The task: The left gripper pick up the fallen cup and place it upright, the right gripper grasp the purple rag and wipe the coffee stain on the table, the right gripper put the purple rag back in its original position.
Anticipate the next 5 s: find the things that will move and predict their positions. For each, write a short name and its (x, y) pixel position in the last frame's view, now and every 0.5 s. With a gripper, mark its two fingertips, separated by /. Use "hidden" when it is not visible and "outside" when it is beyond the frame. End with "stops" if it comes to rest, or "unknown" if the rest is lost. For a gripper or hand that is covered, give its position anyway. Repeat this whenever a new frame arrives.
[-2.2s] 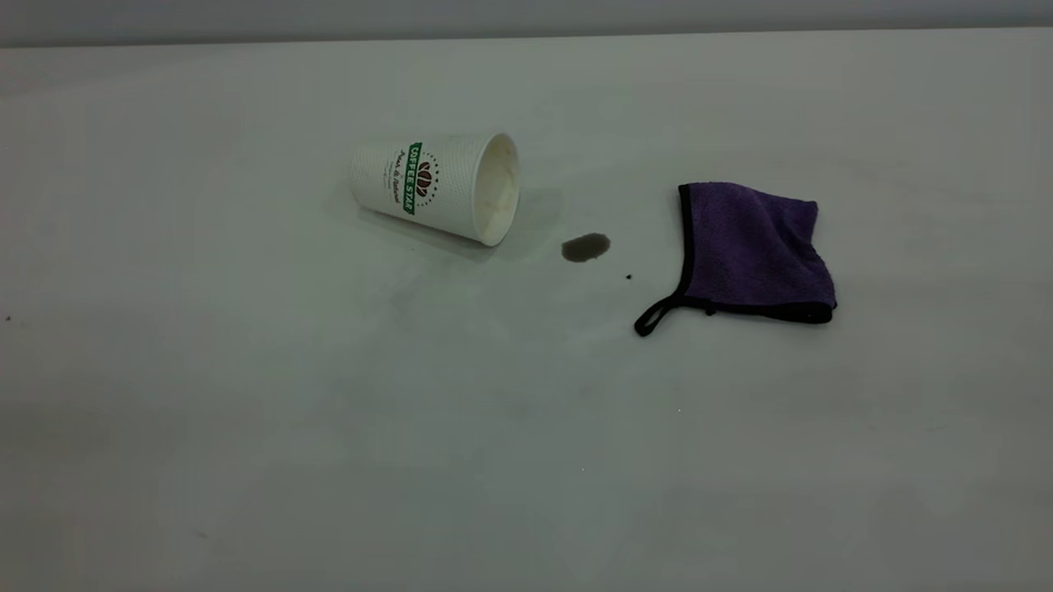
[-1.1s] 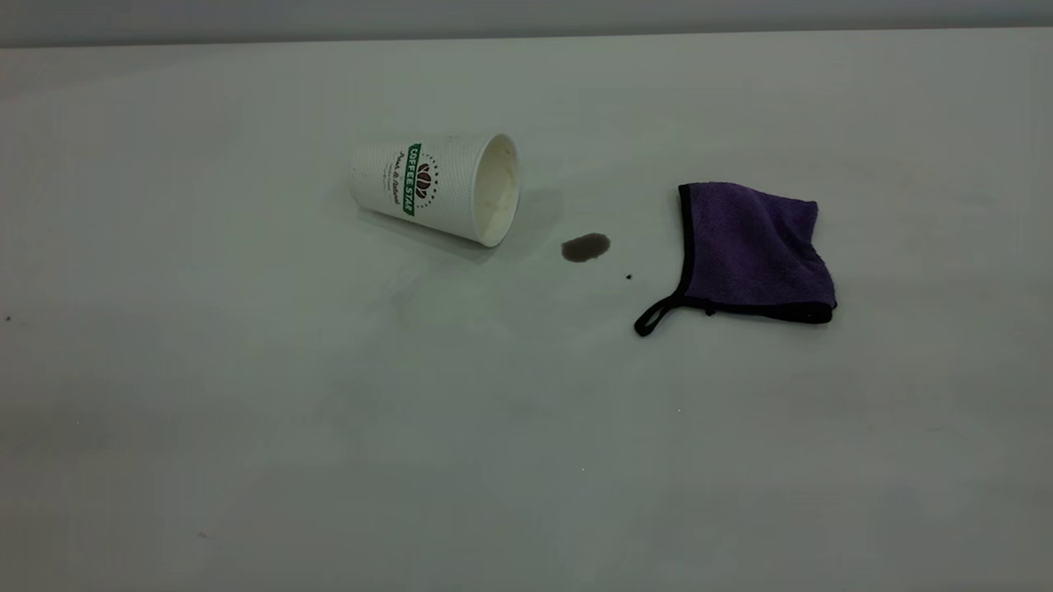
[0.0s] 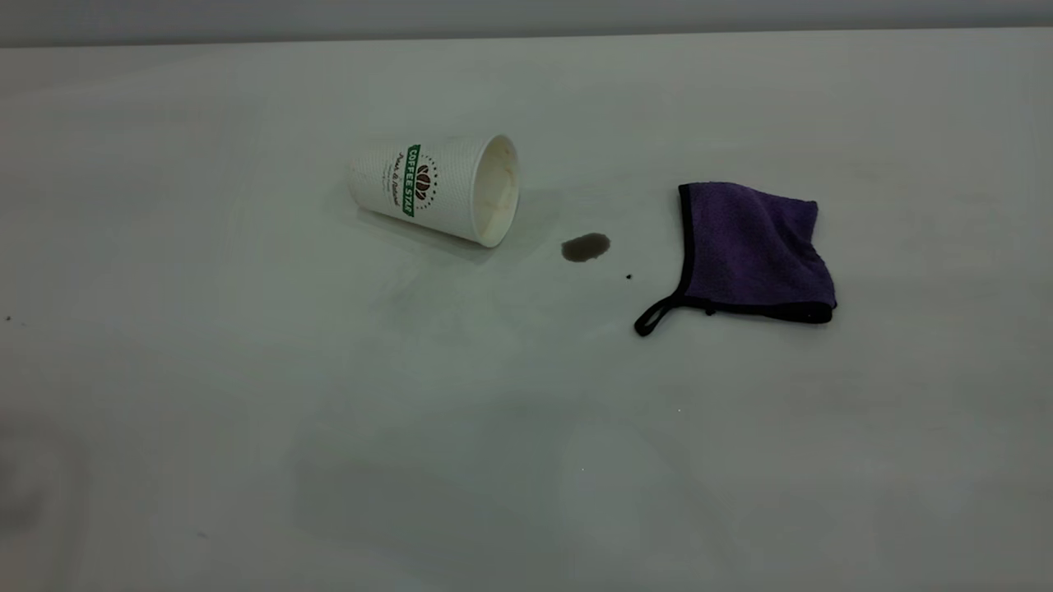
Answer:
white paper coffee cup: (438, 187) (438, 187) (438, 187) (438, 187) (431, 187) (415, 119) (409, 18) (431, 77) (437, 112) stops
robot's left gripper: outside outside (394, 20)/(467, 91) (448, 88)/(503, 154) (449, 115)/(490, 173) (438, 56)/(439, 58) outside (394, 32)/(396, 32) (396, 72)/(425, 73) outside outside

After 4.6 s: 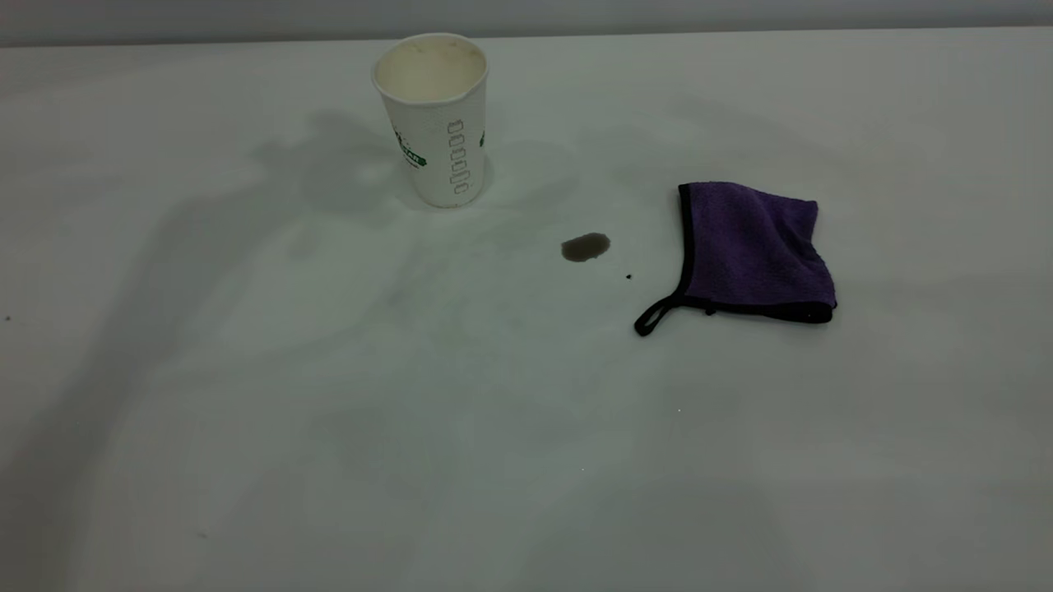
robot's right gripper: outside outside outside outside outside outside outside outside outside outside (837, 208)/(920, 185)

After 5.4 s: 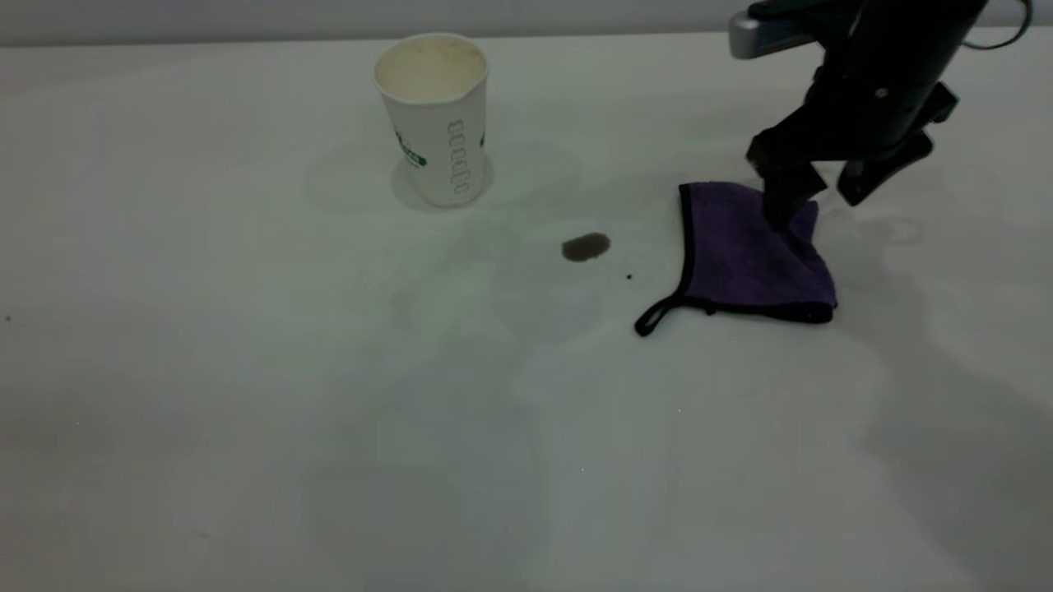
purple rag with black trim: (752, 253) (690, 248) (629, 243) (599, 238) (699, 235) (800, 231) (836, 230) stops
robot's right gripper: (779, 211)/(851, 188) (760, 245)/(811, 229) (723, 233)/(734, 230) (574, 223)/(584, 220) (602, 269)/(613, 265) (828, 224)/(863, 218) outside outside outside outside outside

